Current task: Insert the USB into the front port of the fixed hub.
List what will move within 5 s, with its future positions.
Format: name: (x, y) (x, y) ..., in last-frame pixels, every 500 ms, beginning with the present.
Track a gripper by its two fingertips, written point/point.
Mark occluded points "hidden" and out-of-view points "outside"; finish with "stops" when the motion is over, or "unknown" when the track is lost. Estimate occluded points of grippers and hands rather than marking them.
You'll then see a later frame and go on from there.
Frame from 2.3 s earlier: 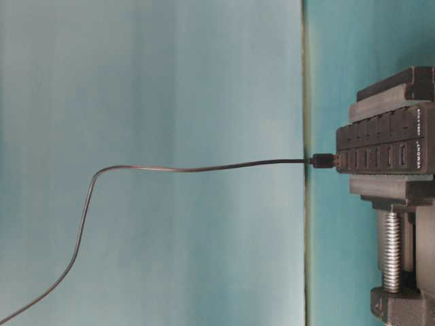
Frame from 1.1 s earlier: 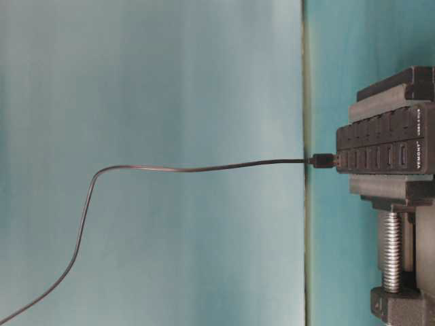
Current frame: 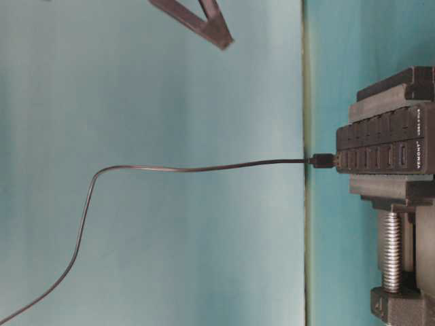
robot's right gripper: (229, 47)/(229, 47) (251, 90)/(251, 90) (274, 125)/(274, 125) (291, 137)/(291, 137) (293, 139)/(293, 139) (290, 144)/(285, 143) (308, 158)/(282, 153) (321, 171)/(293, 164) (318, 171)/(294, 165) (315, 170)/(297, 166) (310, 169)/(306, 168)

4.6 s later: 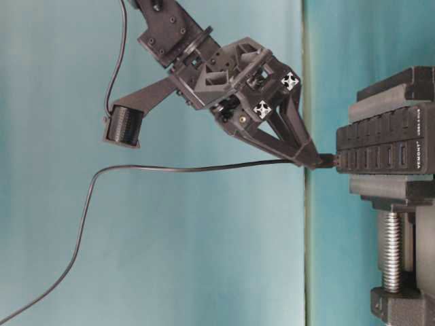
black USB plug: (326, 161) (326, 161) (321, 161) (293, 160) (265, 155) (260, 157) (270, 158) (310, 157) (346, 154) (358, 160) (371, 159)
robot's right gripper: (313, 170)/(299, 166) (310, 170)/(305, 169) (309, 170)/(305, 169) (278, 164)/(275, 163) (241, 159)/(239, 158) (234, 161)/(232, 161) (239, 163)/(238, 162) (286, 164)/(285, 163) (318, 164)/(315, 163) (327, 170)/(324, 169) (343, 168)/(340, 167)

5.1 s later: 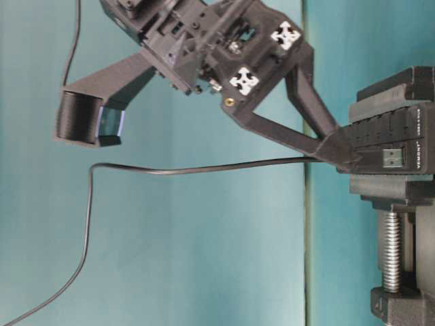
black USB plug: (374, 159) (375, 159) (377, 157) (383, 153) (385, 154) (387, 157) (390, 157) stops
robot's right gripper: (347, 168)/(344, 167) (348, 169)/(345, 167) (352, 164)/(349, 163) (359, 160)/(355, 160) (362, 165)/(358, 164) (369, 162)/(365, 161) (380, 162)/(375, 161) (390, 154)/(385, 153) (394, 155)/(389, 154) (393, 157)/(387, 156) (396, 160)/(380, 157)

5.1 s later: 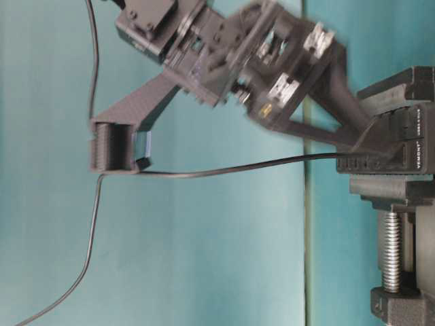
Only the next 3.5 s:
robot's right gripper: (399, 159)/(375, 156) (366, 162)/(340, 156) (366, 161)/(341, 155) (345, 158)/(324, 153) (307, 134)/(294, 135) (303, 104)/(290, 112) (300, 81)/(288, 94) (306, 75)/(293, 89)

